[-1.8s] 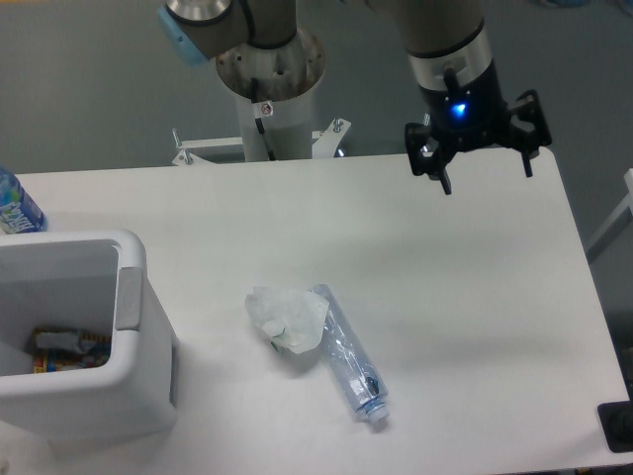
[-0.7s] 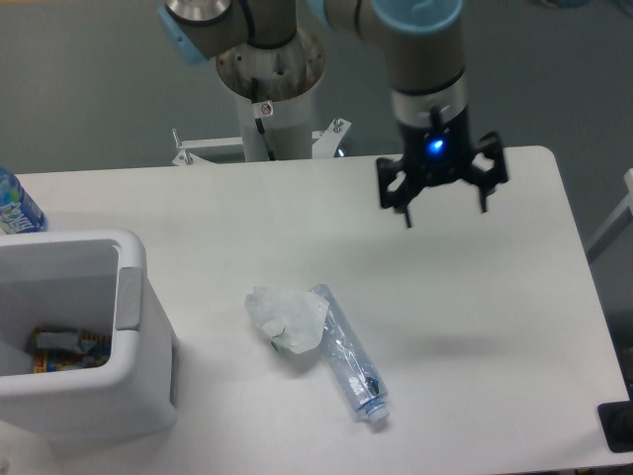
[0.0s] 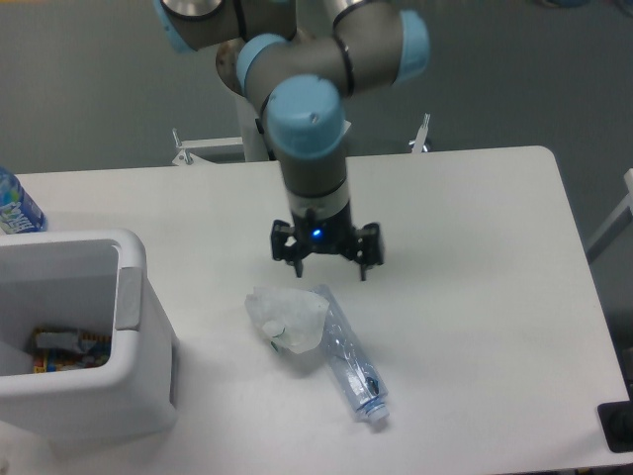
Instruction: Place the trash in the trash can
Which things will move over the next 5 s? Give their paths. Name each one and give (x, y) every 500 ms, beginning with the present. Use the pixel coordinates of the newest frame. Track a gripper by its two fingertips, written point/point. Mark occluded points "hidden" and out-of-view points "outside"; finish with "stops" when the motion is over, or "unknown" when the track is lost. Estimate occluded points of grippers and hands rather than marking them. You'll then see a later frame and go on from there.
crumpled white plastic wrapper: (288, 319) (289, 319) (289, 320) (294, 323) (310, 325) (336, 324) (328, 318) (274, 307) (116, 308) (73, 328) (82, 342)
gripper: (357, 278)/(299, 274) (309, 293)/(259, 277) (281, 305)/(234, 285) (276, 307)/(241, 292) (277, 303)/(277, 303) (301, 300)/(301, 300) (325, 296)/(325, 296) (224, 260)/(224, 260) (36, 246)/(36, 246) (14, 254)/outside (97, 265)/(13, 250)

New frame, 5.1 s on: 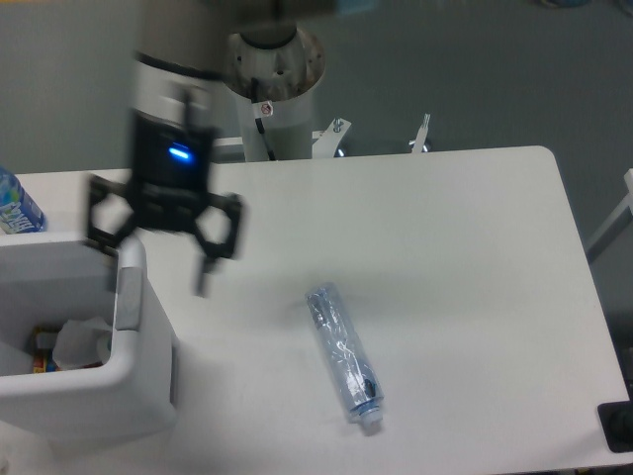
clear plastic bottle: (344, 353) (344, 353) (344, 353) (344, 353) (344, 353) (344, 353) (344, 353) (344, 353) (350, 355) (361, 369) (358, 389)
gripper: (177, 278)/(96, 271) (376, 328)/(309, 342) (432, 358)/(372, 375) (408, 391)/(354, 406) (393, 407)/(340, 422) (390, 416)/(337, 431) (393, 418)/(347, 432) (378, 424)/(360, 430) (377, 424)/(370, 427) (405, 431)/(396, 434) (445, 473)/outside

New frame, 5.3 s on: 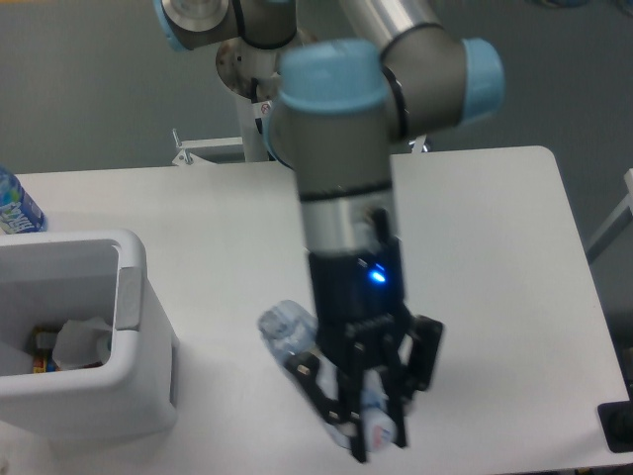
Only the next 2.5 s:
clear plastic bottle: (327, 374) (197, 341) (76, 331) (42, 333) (79, 345) (78, 349)
gripper: (382, 442)/(368, 447) (225, 400)/(208, 403) (61, 372)/(41, 373) outside (41, 368)/outside (323, 313)/(238, 345)

